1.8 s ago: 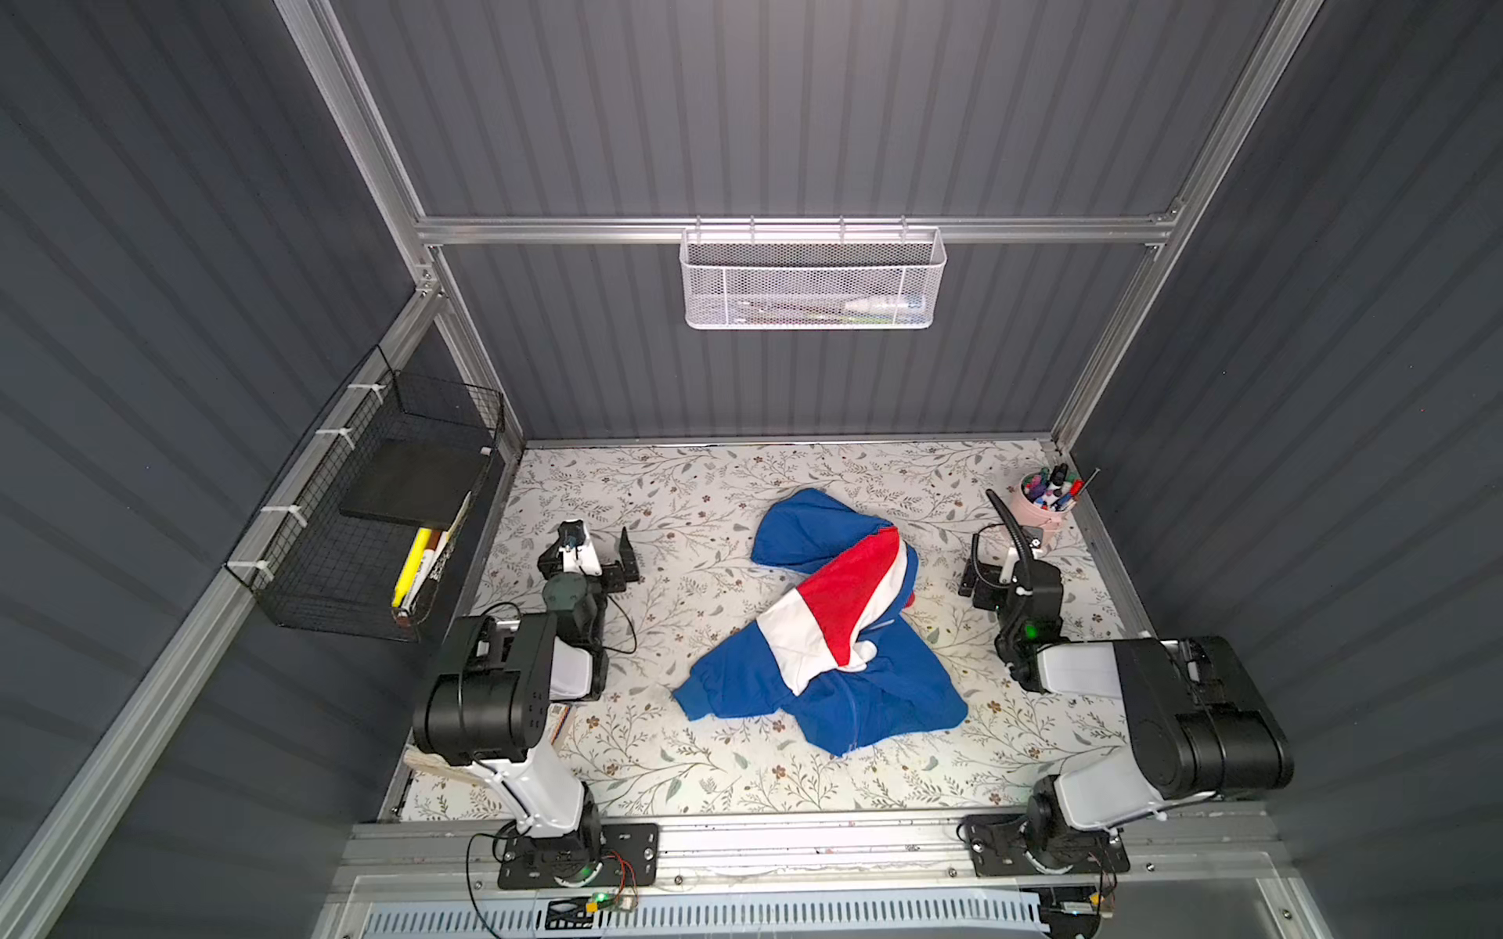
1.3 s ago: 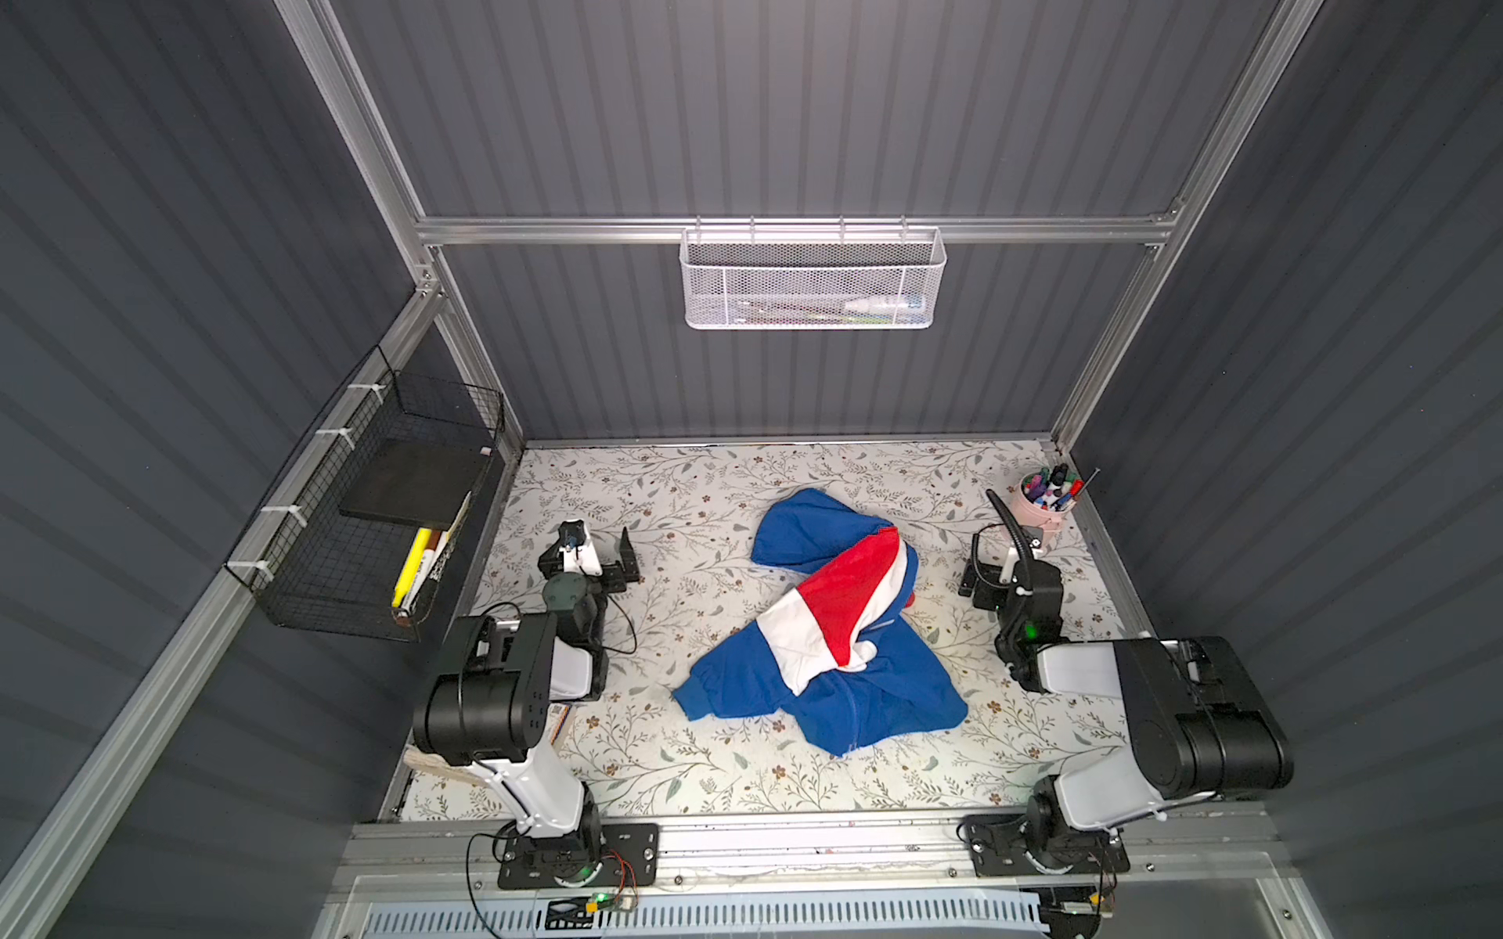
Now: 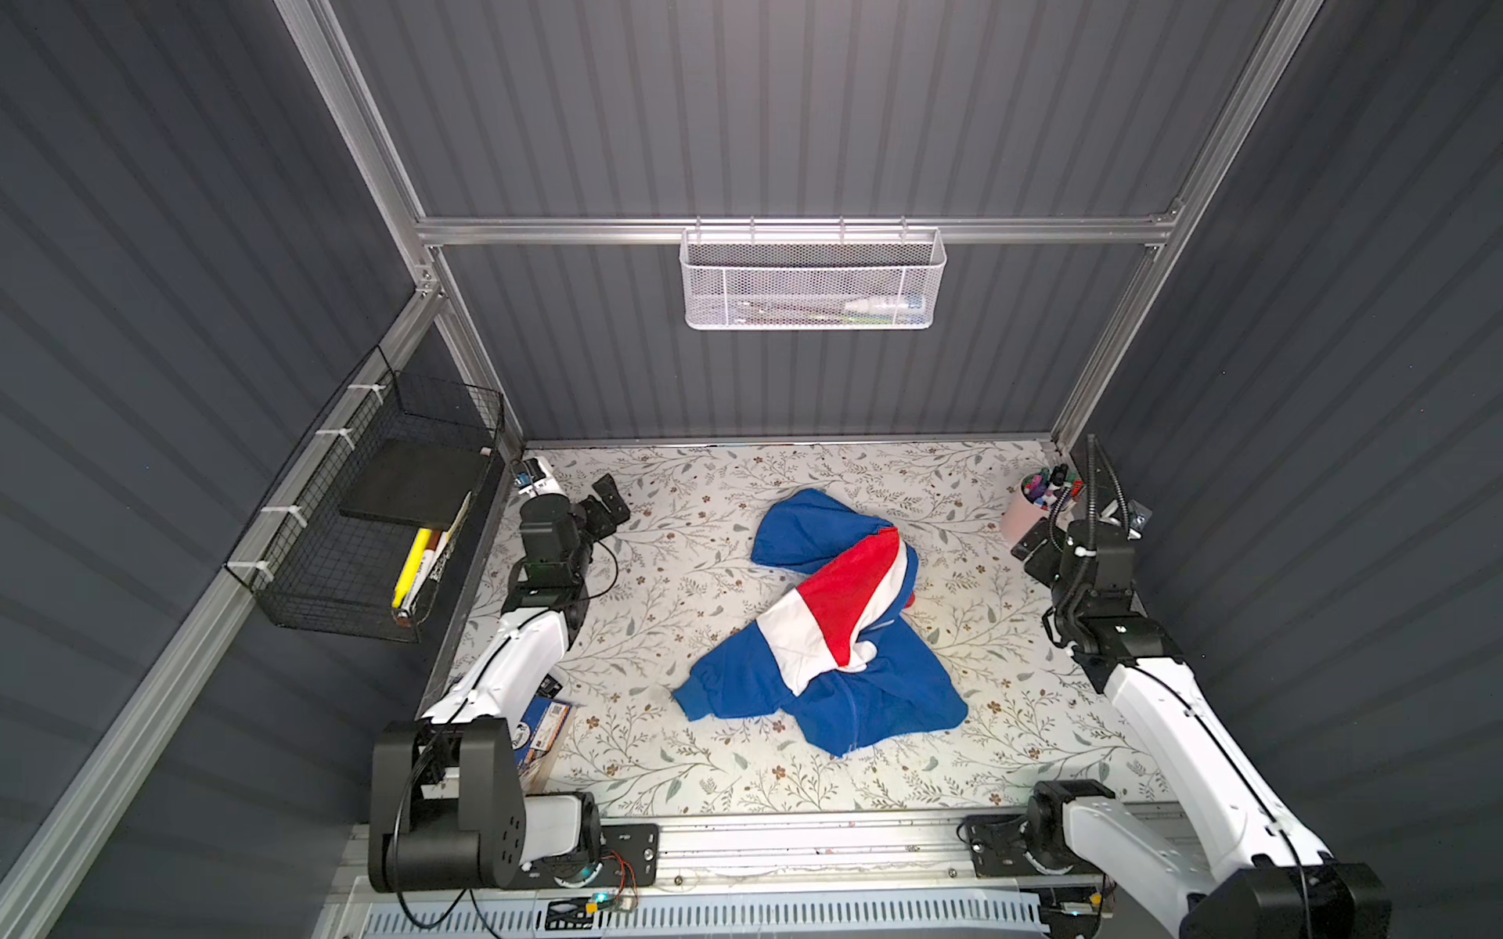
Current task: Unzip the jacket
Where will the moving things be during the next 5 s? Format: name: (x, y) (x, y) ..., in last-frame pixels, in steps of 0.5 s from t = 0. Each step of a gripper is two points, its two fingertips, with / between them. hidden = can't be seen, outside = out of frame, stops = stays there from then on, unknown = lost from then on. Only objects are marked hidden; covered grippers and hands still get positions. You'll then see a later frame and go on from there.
blue, red and white hooded jacket: (831, 634) (831, 634) (831, 634) (831, 634) (831, 634) (808, 617) (770, 588) (764, 523) (747, 445) (786, 545) (803, 587)
left gripper: (559, 479)/(611, 474) (693, 516)/(719, 512) (764, 563)/(783, 566) (833, 626)/(847, 635) (848, 642)/(860, 649) (809, 595)/(821, 601) (761, 518)/(773, 522) (761, 430)/(773, 435) (759, 351)/(773, 356) (818, 536)/(838, 552) (782, 547)/(801, 557)
right gripper: (1031, 521)/(1083, 526) (978, 543)/(1003, 537) (937, 575)/(956, 558) (902, 604)/(921, 579) (911, 610)/(930, 585) (911, 609)/(931, 586) (908, 604)/(929, 585) (945, 600)/(964, 580) (977, 596)/(993, 575) (987, 604)/(1003, 582) (919, 610)/(937, 586)

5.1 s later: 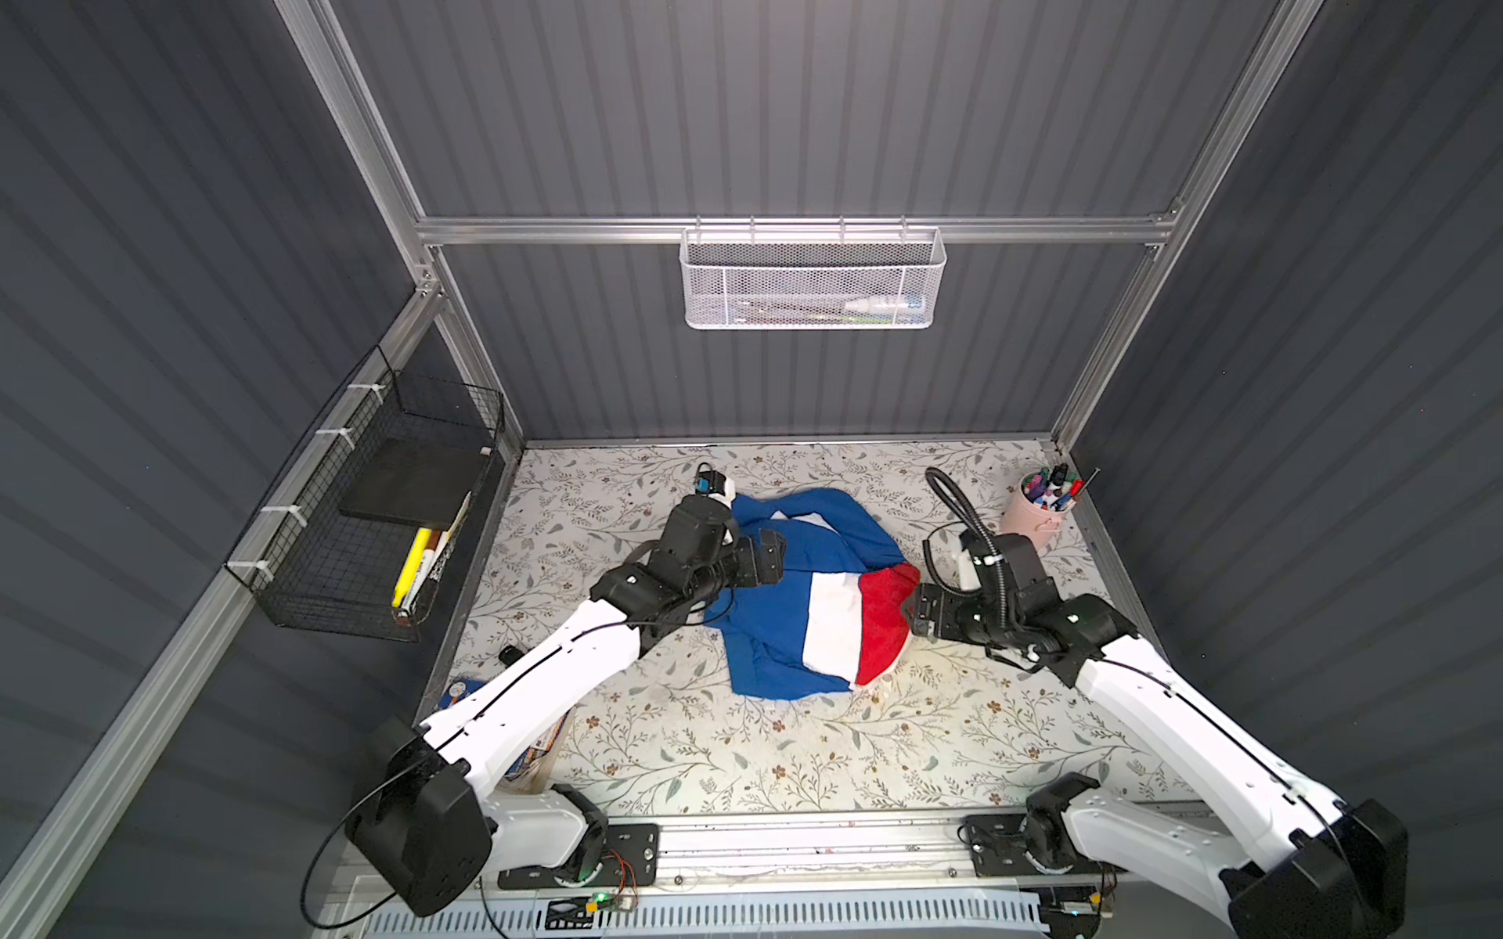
blue, red and white hooded jacket: (803, 587) (803, 587) (803, 587) (800, 587) (813, 591) (825, 597) (832, 604) (834, 606) (833, 606) (830, 609) (842, 587)
left gripper: (768, 533)/(787, 540) (620, 514)/(655, 519) (603, 526)/(638, 531) (597, 529)/(635, 532) (658, 531)/(690, 540) (717, 550)/(742, 560) (722, 574)/(738, 593) (720, 592)/(734, 609) (714, 600)/(725, 613) (703, 593)/(712, 604) (696, 558)/(703, 568)
right gripper: (902, 610)/(921, 587) (777, 624)/(801, 646) (744, 626)/(764, 642) (756, 610)/(769, 620) (908, 603)/(916, 600) (1021, 636)/(1030, 624) (995, 624)/(1015, 598) (954, 602)/(975, 572) (924, 570)/(942, 542) (907, 566)/(919, 555) (926, 527)/(934, 519)

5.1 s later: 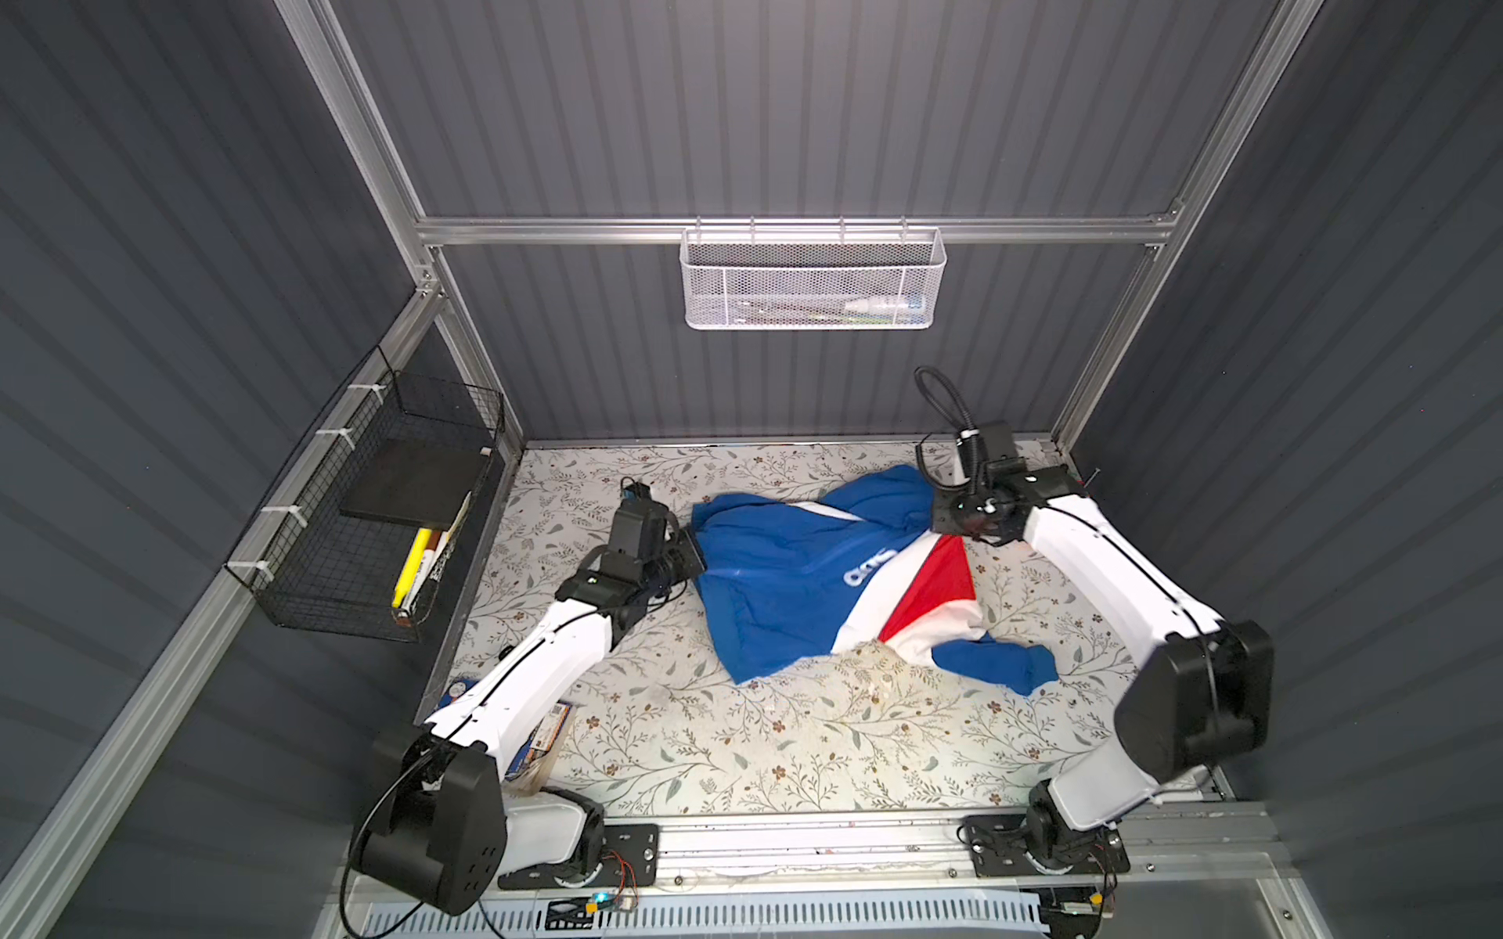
blue, red and white hooded jacket: (845, 580) (829, 608) (820, 613) (822, 613) (822, 613) (821, 608) (819, 577) (824, 465) (870, 549) (877, 580) (884, 611)
left gripper: (695, 549)/(702, 559) (660, 531)/(665, 540) (646, 556)/(650, 566) (646, 556)/(650, 566) (647, 556)/(652, 566) (649, 554)/(654, 563) (646, 528)/(651, 538) (632, 428)/(638, 441) (741, 547)/(745, 570) (754, 512)/(762, 533) (767, 477)/(780, 496)
right gripper: (935, 516)/(942, 507) (977, 624)/(984, 615) (1007, 639)/(1022, 610) (1051, 654)/(1039, 597) (1050, 656)/(1035, 597) (1034, 604)/(1030, 572) (1019, 468)/(1024, 459) (1038, 318)/(1043, 308) (1068, 483)/(1075, 471) (1043, 530)/(1049, 518) (1019, 577)/(1024, 565)

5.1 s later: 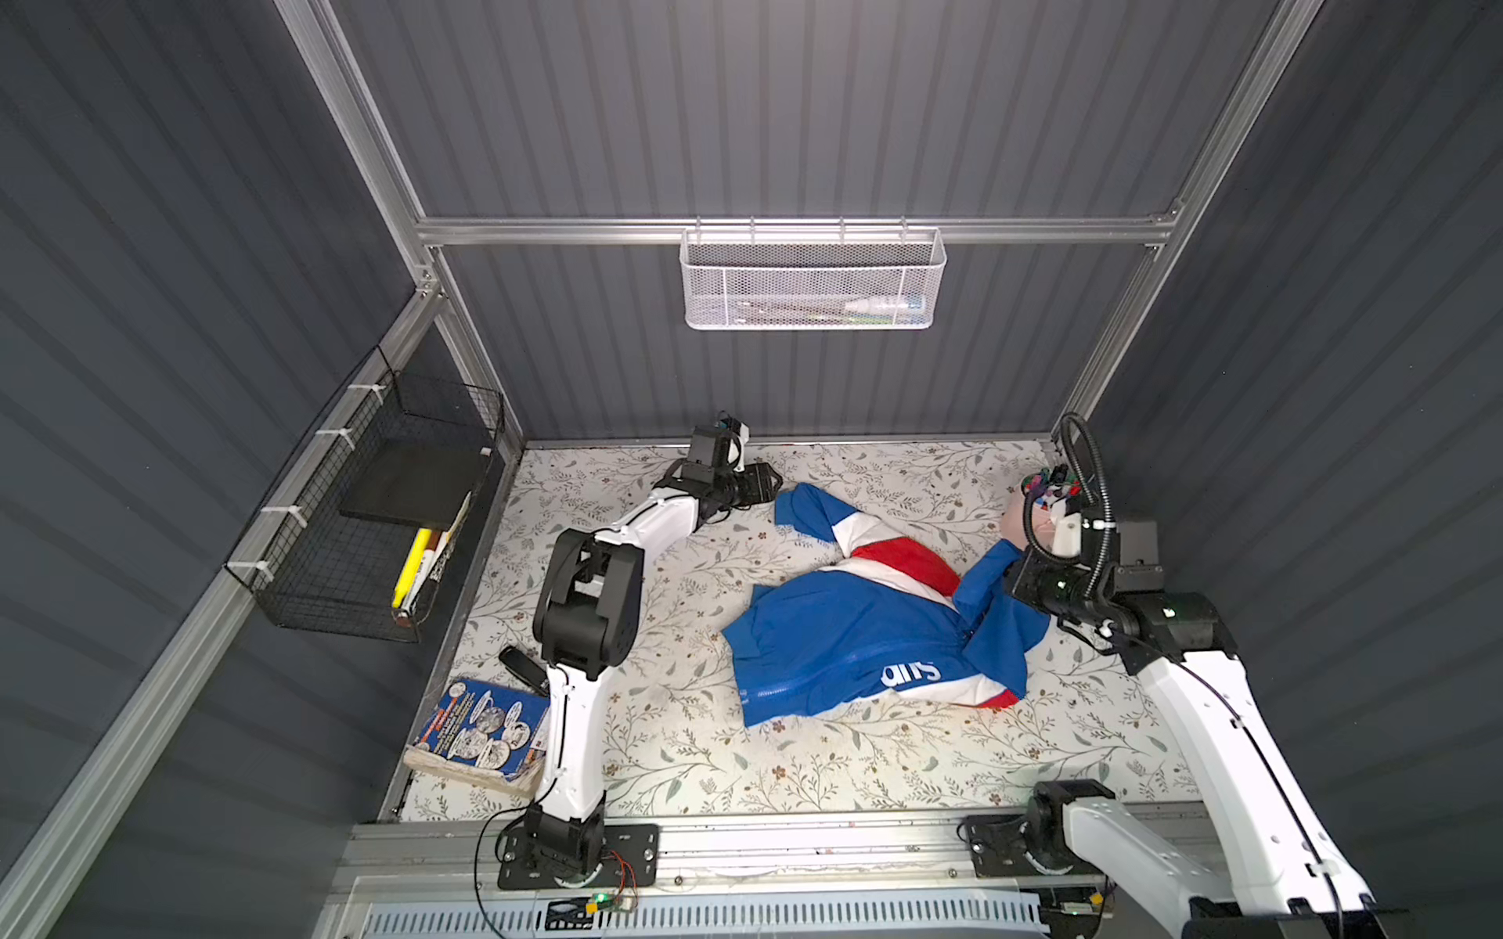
blue, red and white hooded jacket: (885, 620) (885, 620) (885, 620) (885, 620) (884, 619) (862, 581) (838, 473) (871, 443) (883, 480) (809, 644) (813, 641)
left gripper: (770, 467)/(784, 486) (782, 486)/(794, 505) (790, 493)/(797, 507) (790, 496)/(792, 503) (783, 493)/(785, 500) (727, 425)/(729, 433) (611, 283)/(614, 294) (497, 215)/(506, 225) (448, 216)/(462, 226) (632, 394)/(636, 412) (670, 418)/(680, 442)
right gripper: (1012, 589)/(1017, 577) (1012, 589)/(1017, 577) (1011, 593)/(1016, 582) (1010, 596)/(1015, 585) (1013, 590)/(1017, 578) (1034, 533)/(1039, 521) (1084, 409)/(1091, 398) (1209, 394)/(1217, 378) (1244, 411)/(1250, 392) (920, 433)/(927, 415) (909, 508)/(922, 478)

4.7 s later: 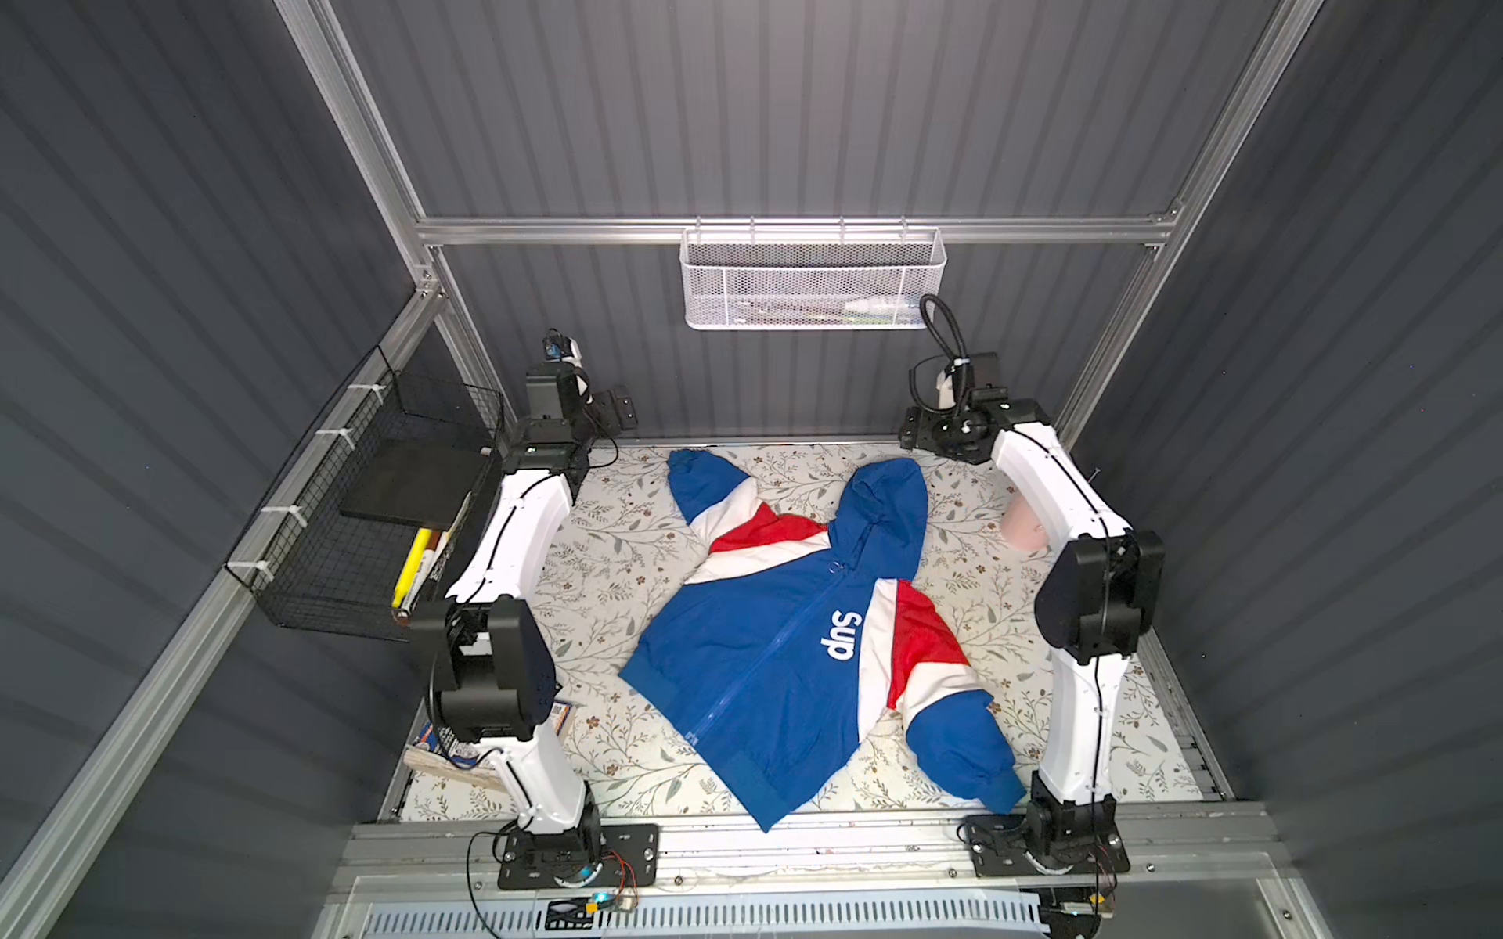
blue, red and white hooded jacket: (813, 641) (813, 641) (813, 641) (813, 641) (816, 637) (824, 623) (827, 615) (827, 615) (827, 615) (825, 615) (805, 611)
left gripper: (627, 392)/(636, 420) (699, 435)/(708, 457) (739, 468)/(747, 487) (722, 486)/(726, 504) (692, 505)/(694, 516) (668, 536)/(671, 546) (647, 549)/(650, 561) (669, 502)/(679, 535) (726, 510)/(730, 539) (722, 521)/(725, 536) (687, 529)/(689, 539)
right gripper: (899, 439)/(911, 408) (916, 553)/(929, 524) (922, 631)/(933, 603) (917, 645)/(922, 623) (921, 630)/(925, 620) (924, 586)/(930, 578) (905, 564)/(912, 553) (928, 570)/(937, 535) (986, 637)/(1002, 604) (1002, 650)/(1016, 617) (1014, 641)/(1037, 662)

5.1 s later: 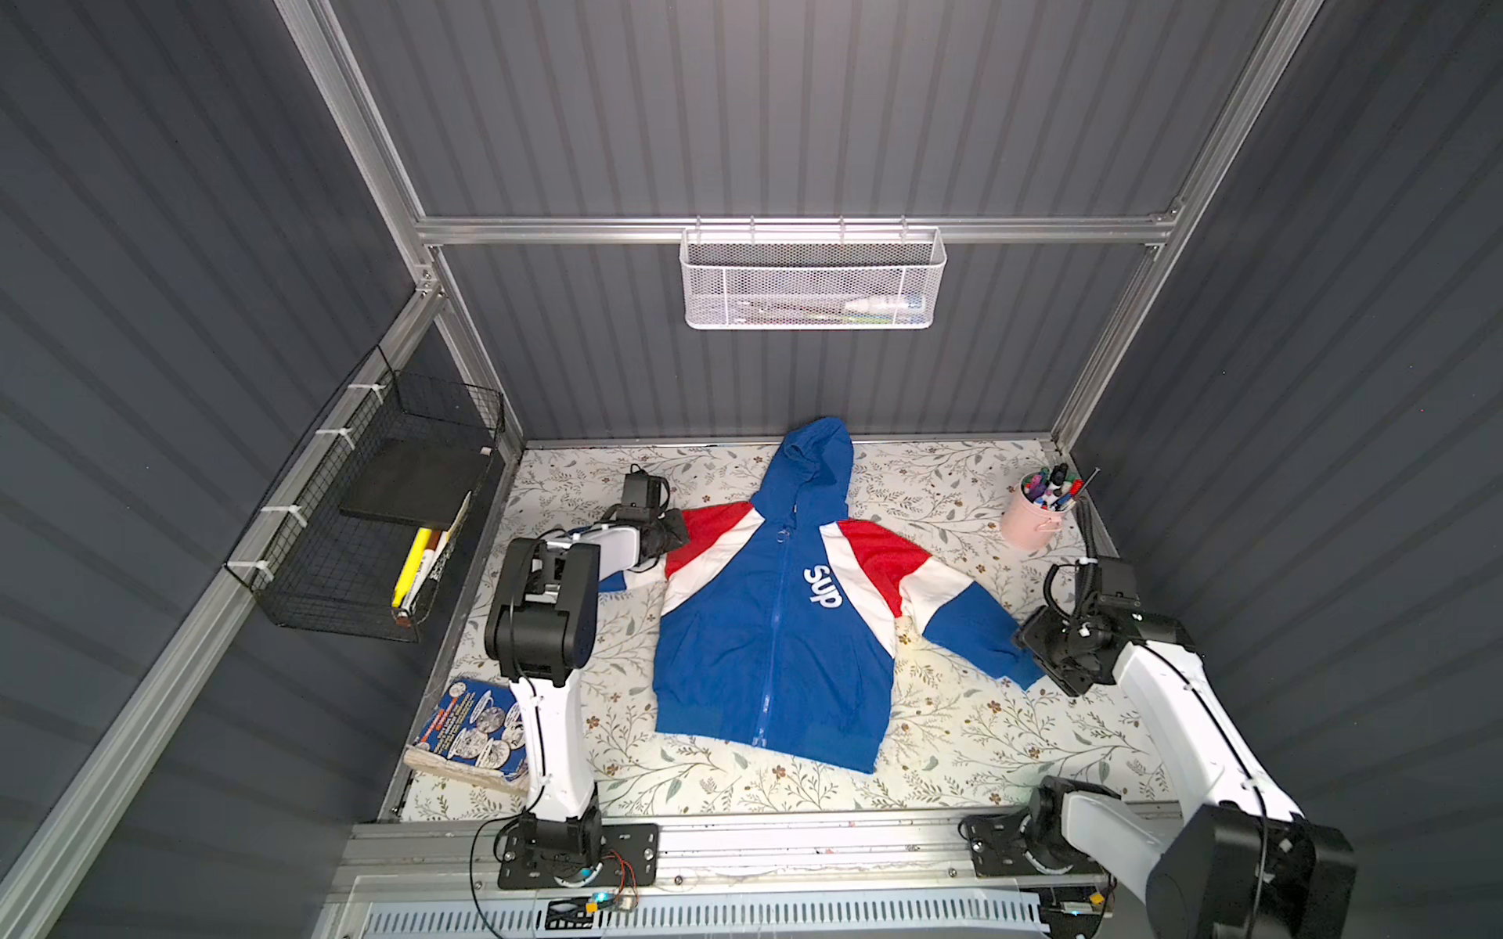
left gripper: (679, 531)/(681, 540) (675, 531)/(677, 540) (672, 531)/(674, 540) (672, 531)/(674, 540) (670, 531)/(672, 540) (666, 540)/(668, 550) (672, 519)/(679, 535) (712, 508)/(723, 532) (726, 538)/(733, 561) (726, 545)/(730, 563) (737, 552)/(741, 567)
right gripper: (1017, 639)/(1043, 674) (1024, 635)/(1046, 674) (1031, 631)/(1050, 674) (1023, 637)/(1037, 666) (1042, 618)/(1048, 632) (1064, 588)/(1070, 600) (1056, 565)/(1072, 560) (968, 572)/(985, 548) (888, 596)/(895, 570) (892, 594)/(897, 580) (916, 586)/(921, 573)

